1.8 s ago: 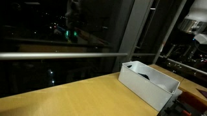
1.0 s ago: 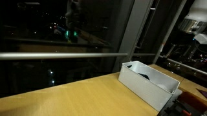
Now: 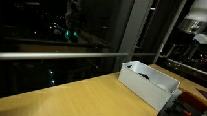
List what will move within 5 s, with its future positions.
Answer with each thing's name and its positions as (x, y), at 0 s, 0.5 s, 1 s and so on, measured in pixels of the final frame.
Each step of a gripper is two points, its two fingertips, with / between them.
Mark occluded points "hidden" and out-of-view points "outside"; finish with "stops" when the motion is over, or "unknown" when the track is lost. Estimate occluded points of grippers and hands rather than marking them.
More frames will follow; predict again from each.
dark blue cloth: (142, 81) (142, 81) (142, 81) (142, 81) (142, 81) (142, 81) (142, 81) (141, 76) (141, 64) (136, 61) (123, 71)
gripper: (174, 60)/(164, 61) (174, 60)/(164, 61) (172, 58)/(162, 58) (160, 57)/(151, 56) (154, 70)/(145, 69) (147, 79)/(139, 78) (143, 87)/(137, 86) (141, 82)/(139, 81) (143, 60)/(143, 60) (141, 48)/(141, 48) (137, 43)/(137, 43)

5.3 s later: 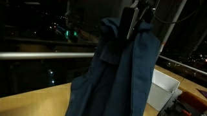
dark blue cloth: (115, 77) (116, 81) (119, 86) (118, 92) (115, 101) (113, 104) stops
gripper: (131, 46)/(131, 46) (133, 55)/(133, 55) (133, 64)/(133, 64) (134, 65)/(130, 67) (139, 58)/(128, 60) (145, 57)/(134, 57) (148, 63)/(138, 63) (150, 69)/(140, 68) (151, 71)/(141, 71) (153, 74)/(143, 74) (150, 77)/(145, 77)

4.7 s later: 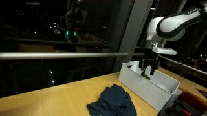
red plush radish with green leaves: (142, 82) (142, 81) (142, 80) (138, 65) (132, 65) (126, 72) (125, 83) (125, 92) stops
gripper: (152, 75)/(143, 75) (149, 78)/(146, 78) (148, 73)/(147, 73) (148, 51)/(148, 51) (142, 40)/(141, 40) (135, 54)/(135, 54) (139, 59)/(134, 60) (145, 56)/(135, 58) (150, 60)/(140, 62) (153, 68)/(143, 70) (158, 76)/(148, 77)

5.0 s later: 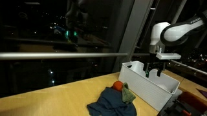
red plush radish with green leaves: (125, 92) (125, 92) (125, 92) (125, 92) (125, 92) (125, 92) (125, 92) (125, 92) (125, 92) (126, 93) (128, 94)
white towel: (160, 90) (160, 90) (160, 90) (161, 91) (161, 89) (159, 80) (154, 72) (146, 70) (137, 71) (135, 87) (137, 97)
brown plush animal: hidden hidden hidden hidden hidden hidden hidden (143, 77) (137, 79) (135, 94) (137, 105)
gripper: (158, 76)/(148, 77) (162, 82)/(152, 83) (163, 91)/(153, 91) (161, 92)/(155, 93) (156, 89)/(156, 89) (154, 78)/(154, 78) (153, 67)/(153, 67) (144, 62)/(144, 62) (134, 64)/(134, 64) (139, 67)/(132, 69) (147, 71)/(135, 73)

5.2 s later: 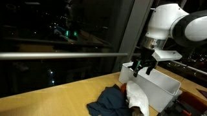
white towel: (137, 98) (137, 98) (137, 98) (137, 98) (137, 98) (138, 98) (138, 100) (137, 103) (136, 100) (137, 87) (144, 63)
gripper: (147, 74)/(135, 76) (144, 78)/(132, 82) (144, 85)/(133, 89) (144, 88)/(133, 91) (142, 88)/(131, 90) (141, 88)/(130, 91) (135, 94)/(125, 98) (131, 99)/(128, 100) (129, 96)/(129, 96) (134, 72)/(133, 72) (152, 40)/(152, 40)

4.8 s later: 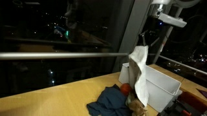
white towel: (139, 73) (151, 48) (167, 36) (161, 48) (152, 63) (143, 78) hidden hidden hidden hidden hidden
gripper: (144, 52)/(143, 52) (165, 26)/(165, 26) (177, 13)/(176, 13) (172, 21)/(172, 21) (165, 35)/(164, 35) (166, 41)/(162, 41) (162, 47)/(153, 46) (153, 62)/(142, 63) (153, 77)/(141, 80) (150, 86)/(139, 89) (146, 95)/(134, 98)

